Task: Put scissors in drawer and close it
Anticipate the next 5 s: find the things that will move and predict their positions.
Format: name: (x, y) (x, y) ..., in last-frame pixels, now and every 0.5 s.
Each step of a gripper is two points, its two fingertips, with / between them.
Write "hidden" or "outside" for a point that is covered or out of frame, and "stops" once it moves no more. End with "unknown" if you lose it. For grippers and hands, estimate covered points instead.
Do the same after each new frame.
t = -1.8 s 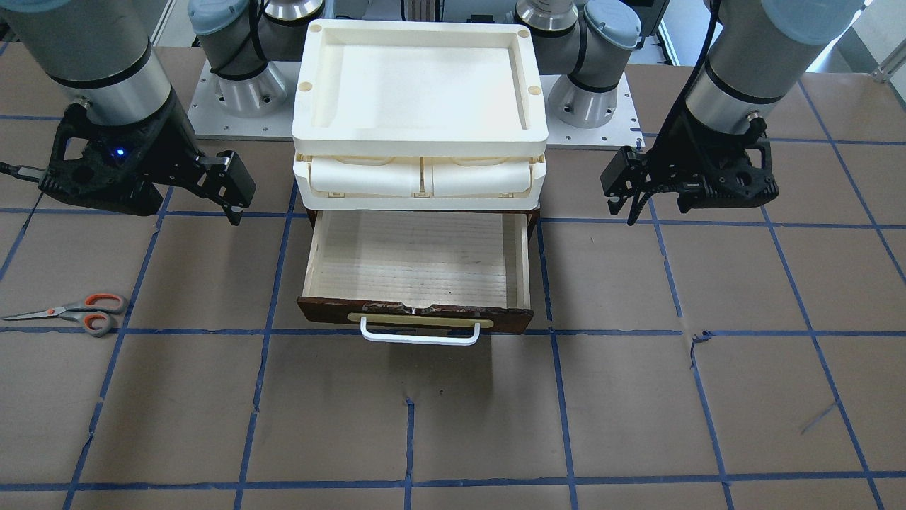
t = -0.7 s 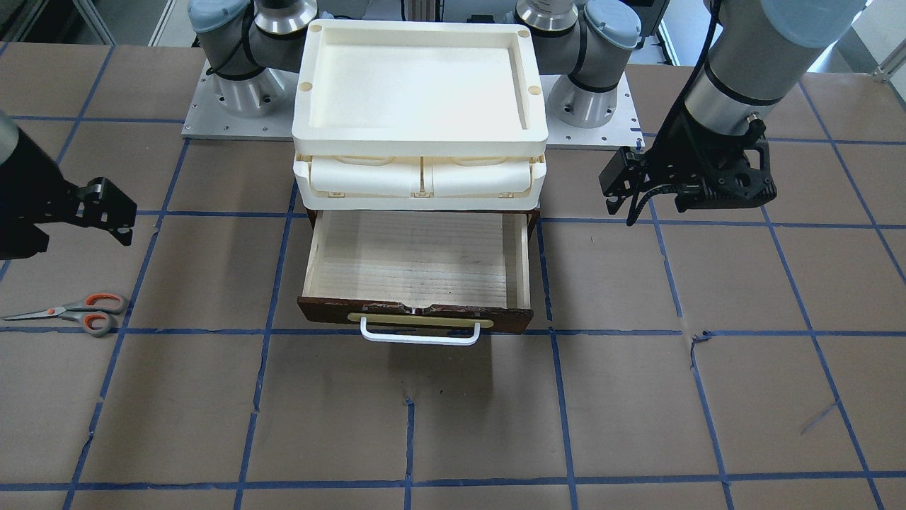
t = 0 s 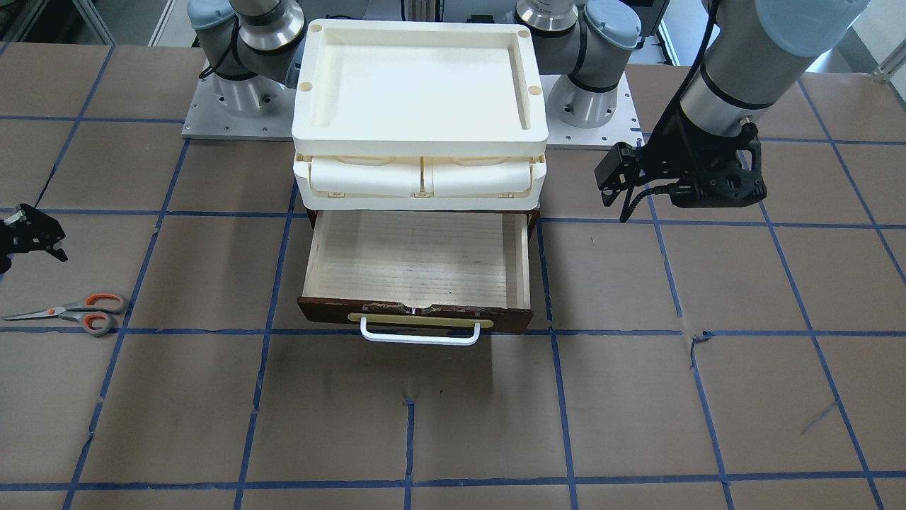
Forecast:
orange-handled scissors: (72, 312) (72, 312) (72, 312) (72, 312) (72, 312) (71, 314) (69, 316) (68, 318) (65, 319) (93, 314) (203, 294)
robot's right gripper: (63, 259)/outside (59, 268)/(10, 312) (78, 284)/(49, 329) (80, 291)/(60, 336) (83, 293)/(65, 337) (74, 299)/(60, 335) (71, 308)/(64, 329) (62, 312)/(56, 327) (46, 314)/(36, 330) (92, 304)/(80, 323) (201, 279)/(191, 300)

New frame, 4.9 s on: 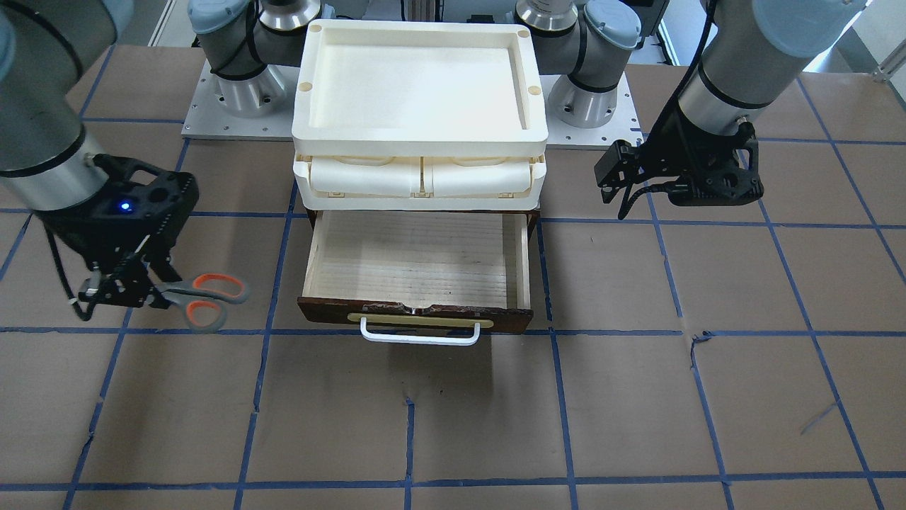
orange-handled scissors: (181, 296) (300, 282) (409, 270) (419, 275) (426, 275) (430, 273) (430, 270) (431, 276) stops
robot's right gripper: (173, 285)/(162, 305) (324, 257)/(318, 276) (398, 259)/(396, 277) (414, 265)/(414, 284) (424, 265)/(423, 282) (424, 261)/(422, 279) (424, 258)/(422, 275) (424, 258)/(422, 276) (423, 243)/(416, 282) (359, 228)/(332, 269) (251, 216)/(185, 245)

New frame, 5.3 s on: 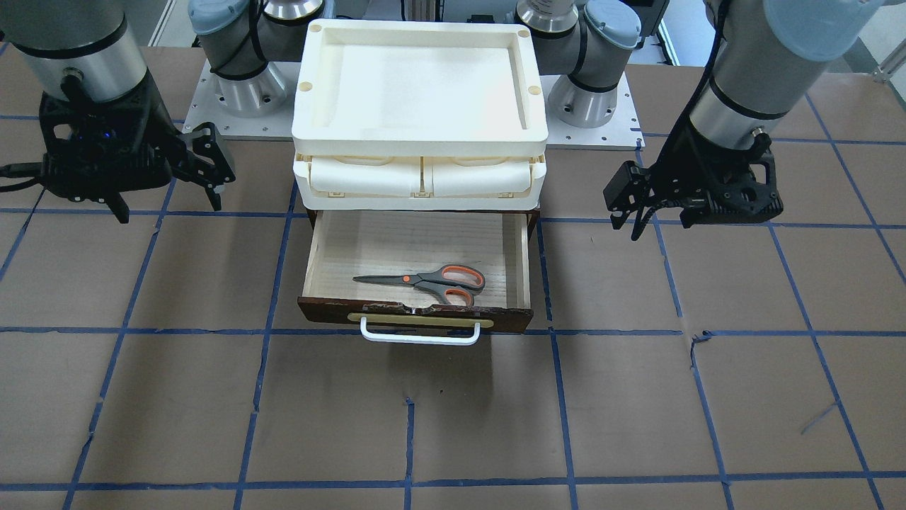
orange-handled scissors: (430, 282) (430, 282) (430, 282) (430, 282) (430, 282) (430, 282) (433, 277) (437, 267) (436, 258) (436, 247) (436, 235)
wooden drawer with white handle: (416, 272) (416, 272) (416, 272) (416, 272) (416, 272) (416, 272) (419, 268) (424, 260) (424, 250) (423, 240) (423, 231)
robot's left gripper: (680, 219)/(616, 222) (639, 289)/(575, 287) (608, 361)/(546, 355) (574, 374)/(515, 366) (553, 354)/(495, 345) (550, 339)/(494, 330) (551, 323)/(495, 314) (549, 308)/(494, 300) (549, 292)/(494, 284) (547, 278)/(493, 271) (544, 268)/(491, 263)
robot's right gripper: (219, 209)/(135, 223) (257, 189)/(179, 191) (254, 193)/(177, 194) (255, 194)/(180, 193) (248, 195)/(173, 193) stops

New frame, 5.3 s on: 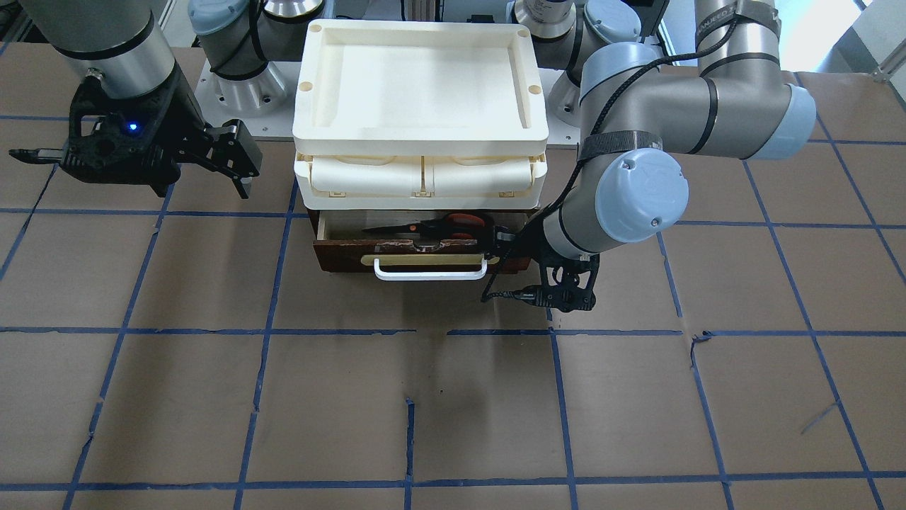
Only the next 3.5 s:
robot's left gripper: (544, 259)/(491, 254) (545, 243)/(492, 239) (545, 240)/(492, 236) (545, 234)/(492, 231) (546, 238)/(493, 235) (577, 261)/(518, 257) (644, 241)/(576, 241) (690, 215)/(618, 220)

